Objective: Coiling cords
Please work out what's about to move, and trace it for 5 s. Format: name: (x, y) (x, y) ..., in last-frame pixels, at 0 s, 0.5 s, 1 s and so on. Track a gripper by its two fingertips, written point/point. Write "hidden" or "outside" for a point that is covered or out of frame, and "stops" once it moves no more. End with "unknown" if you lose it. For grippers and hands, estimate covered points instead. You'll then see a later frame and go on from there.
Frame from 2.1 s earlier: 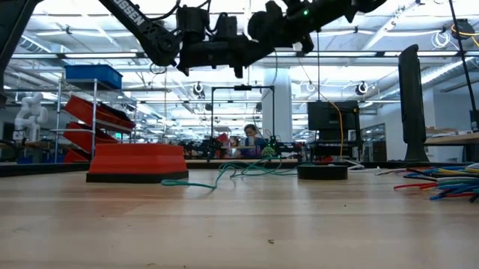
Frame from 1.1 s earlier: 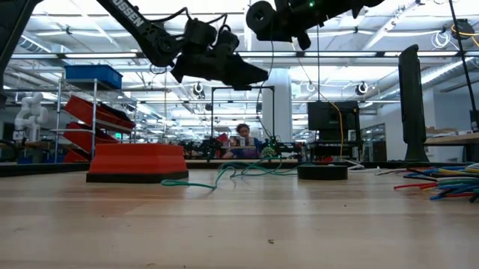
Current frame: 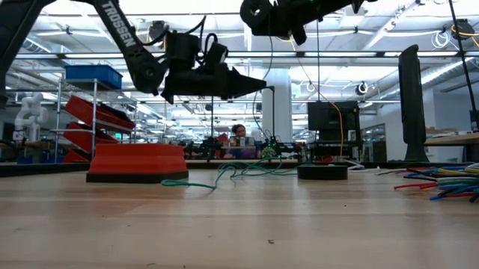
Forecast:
black spool: (257, 11) (256, 6) (260, 20) (265, 34) (268, 58) (269, 84) (265, 95) (261, 105) (257, 103) (252, 96) (247, 89)
green cord: (248, 145) (247, 144) (247, 146) (246, 148) (244, 151) (241, 155) (239, 158) stops
robot's left gripper: (266, 86)/(266, 85) (264, 94)/(266, 92) (261, 98)/(263, 97) (257, 101)/(257, 101) (249, 99)/(249, 99) (244, 93)/(244, 93) (247, 90)/(247, 90) (254, 88)/(254, 88) (257, 96)/(257, 96) (256, 101)/(256, 101) (260, 98)/(260, 98)
robot's right gripper: (256, 33)/(256, 33) (253, 26)/(253, 26) (254, 29)/(254, 29) (260, 45)/(260, 45) (274, 74)/(274, 74) (281, 100)/(281, 100) (288, 116)/(288, 116) (273, 123)/(273, 123) (265, 117)/(265, 117) (257, 111)/(257, 111) (250, 104)/(250, 104)

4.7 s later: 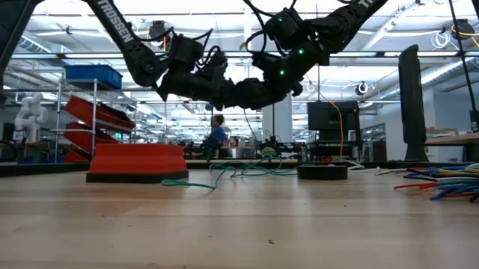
black spool: (250, 93) (245, 87) (244, 80) (246, 72) (248, 65) (250, 57) (249, 57) (250, 59) (249, 58) (249, 59) (252, 64)
robot's left gripper: (257, 100)/(257, 100) (260, 100)/(260, 100) (255, 114)/(255, 114) (248, 116)/(250, 115) (252, 113)/(252, 112) (253, 122)/(254, 122) (256, 125)/(257, 126) (258, 128)/(258, 130) (257, 132)/(256, 134) (254, 134)/(255, 136) (249, 139)/(249, 139)
robot's right gripper: (254, 108)/(254, 108) (248, 102)/(248, 102) (246, 97)/(246, 97) (249, 84)/(249, 84) (254, 77)/(254, 77) (252, 76)/(252, 76) (251, 76)/(251, 76) (252, 79)/(252, 79) (252, 79)/(252, 79) (252, 79)/(252, 79) (255, 84)/(255, 84)

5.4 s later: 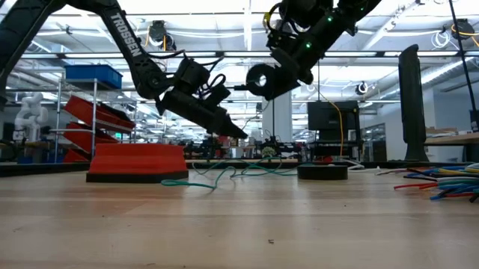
black spool: (262, 80) (272, 91) (274, 109) (270, 106) (266, 103) (263, 99) (258, 92) (252, 73) (248, 44) (245, 19) (244, 5)
green cord: (234, 158) (234, 159) (232, 160) (231, 159) (230, 159) (230, 158) (229, 157) (229, 154) (236, 149) (239, 146) (242, 143)
robot's left gripper: (246, 137)/(246, 137) (245, 124)/(245, 124) (249, 119)/(249, 119) (254, 115)/(254, 115) (263, 105)/(263, 105) (269, 101)/(269, 100) (268, 106)/(268, 105) (265, 110)/(265, 108) (273, 72)/(273, 69) (275, 65)/(276, 63) (276, 57)/(277, 55)
robot's right gripper: (268, 98)/(268, 98) (280, 108)/(280, 108) (285, 123)/(285, 123) (281, 126)/(281, 126) (280, 121)/(280, 121) (268, 111)/(268, 111) (261, 111)/(261, 111) (249, 97)/(249, 97) (247, 64)/(247, 64) (240, 38)/(240, 38) (237, 19)/(237, 19)

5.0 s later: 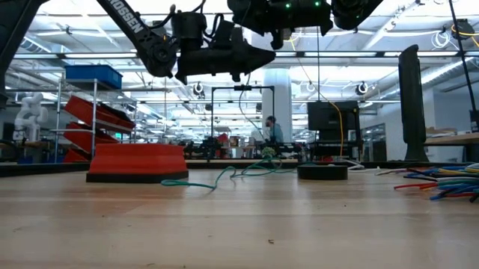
black spool: (244, 5) (246, 7) (247, 7) (247, 7) (247, 8) (246, 9) (245, 10) (245, 10) (245, 11) (245, 11) (250, 24)
robot's left gripper: (276, 57)/(277, 55) (278, 73)/(280, 72) (275, 88)/(275, 88) (266, 117)/(266, 117) (271, 107)/(270, 106) (262, 88)/(257, 84) (267, 64)/(262, 60) (266, 65)/(262, 60) (262, 62)/(261, 62) (266, 77)/(266, 77) (258, 91)/(258, 91)
robot's right gripper: (237, 19)/(237, 19) (238, 20)/(238, 20) (239, 21)/(239, 21) (239, 20)/(239, 20) (238, 21)/(238, 21) (238, 23)/(238, 23) (238, 25)/(238, 25) (238, 26)/(238, 26) (238, 26)/(238, 26) (238, 26)/(238, 26) (241, 41)/(241, 41)

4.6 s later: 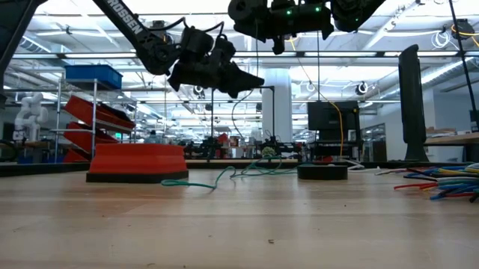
black spool: (245, 11) (252, 27) (262, 44) (276, 64) (278, 79) (270, 79) (260, 85) (257, 78) (251, 66) (249, 58) (248, 40)
robot's left gripper: (265, 82)/(265, 82) (257, 93)/(257, 93) (252, 98)/(252, 98) (250, 100)/(250, 100) (252, 95)/(252, 95) (259, 85)/(259, 85) (267, 73)/(267, 73) (266, 81)/(266, 80) (270, 78)/(270, 78) (266, 75)/(266, 74) (263, 61)/(262, 60)
robot's right gripper: (238, 27)/(238, 27) (244, 46)/(244, 46) (260, 59)/(260, 59) (280, 83)/(280, 83) (286, 99)/(286, 99) (276, 95)/(276, 95) (263, 99)/(263, 99) (256, 90)/(256, 90) (249, 79)/(249, 79) (248, 72)/(248, 72) (245, 58)/(245, 58)

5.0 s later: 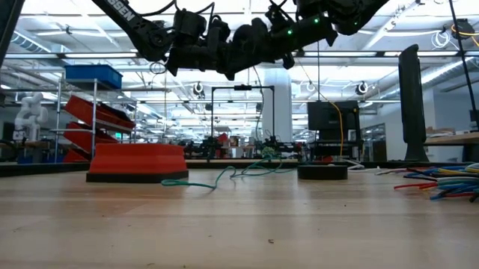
black spool: (248, 40) (247, 31) (247, 29) (247, 27) (246, 25) (245, 23) (245, 22) (244, 24) (244, 35) (251, 52) (260, 66)
green cord: (245, 148) (245, 146) (253, 146) (258, 145) (259, 144) (259, 144) (259, 144) (258, 144) (256, 146) (251, 149) (251, 150)
robot's left gripper: (263, 61)/(262, 60) (260, 60)/(260, 60) (259, 68)/(258, 66) (260, 88)/(257, 84) (274, 83)/(270, 78) (282, 72)/(278, 67) (284, 76)/(280, 70) (282, 79)/(281, 77) (263, 89)/(263, 89) (253, 97)/(253, 97) (250, 97)/(250, 97)
robot's right gripper: (245, 58)/(245, 58) (242, 48)/(242, 48) (241, 46)/(241, 46) (241, 46)/(241, 46) (240, 45)/(240, 45) (239, 40)/(239, 40) (239, 40)/(239, 40) (239, 40)/(239, 40) (239, 56)/(239, 56) (248, 69)/(248, 69) (270, 89)/(270, 89)

